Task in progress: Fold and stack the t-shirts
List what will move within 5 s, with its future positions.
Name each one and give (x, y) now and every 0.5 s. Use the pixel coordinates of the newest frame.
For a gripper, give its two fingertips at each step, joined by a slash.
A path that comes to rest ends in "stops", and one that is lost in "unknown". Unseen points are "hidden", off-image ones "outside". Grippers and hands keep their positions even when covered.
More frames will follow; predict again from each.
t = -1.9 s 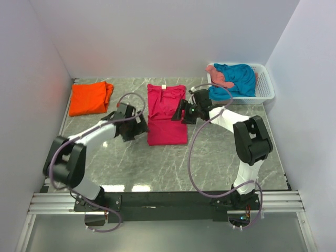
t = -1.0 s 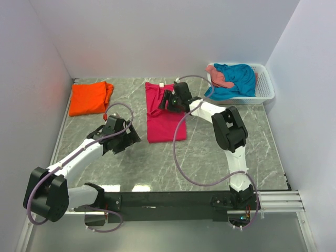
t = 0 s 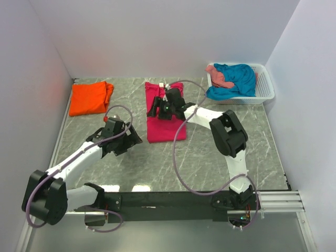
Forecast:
magenta t-shirt: (165, 112) (165, 111) (165, 111) (165, 111) (164, 115) (163, 132) (162, 130) (161, 119) (160, 113) stops
robot's left gripper: (127, 150)/(141, 141) (125, 152)/(139, 143) (134, 147)/(145, 140) (146, 139)/(151, 136) (149, 137)/(149, 137) (146, 162)/(146, 162) (145, 144)/(145, 144) (141, 109)/(141, 109) (142, 97)/(142, 97) (136, 101)/(150, 94) (135, 114)/(149, 107)
robot's right gripper: (148, 115)/(158, 117) (140, 97)/(149, 100) (174, 110)/(184, 114) (183, 134)/(188, 136) (182, 139)/(182, 139) (185, 161)/(185, 161) (186, 138)/(186, 138) (183, 107)/(183, 107) (180, 93)/(180, 93) (178, 92)/(187, 96) (181, 110)/(190, 113)

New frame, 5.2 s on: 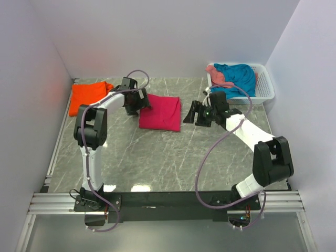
magenta t-shirt: (160, 113) (161, 113) (137, 105) (114, 97) (104, 94) (98, 92) (93, 95) (89, 97) stops
robot's left gripper: (138, 114)/(152, 109) (148, 111)/(149, 111) (129, 107)/(129, 107) (102, 88)/(102, 88) (98, 83)/(98, 83) (95, 74)/(95, 74) (86, 82)/(86, 82) (71, 89)/(85, 89) (79, 77)/(96, 73) (126, 119)/(143, 113) (123, 139)/(138, 131)
robot's right gripper: (184, 121)/(195, 123) (192, 127)/(204, 128) (198, 128)/(210, 130) (200, 128)/(213, 129) (200, 128)/(213, 129) (200, 128)/(213, 129) (200, 128)/(213, 130) (202, 130)/(215, 131) (205, 126)/(219, 129) (209, 128)/(223, 131) (209, 129)/(223, 134)

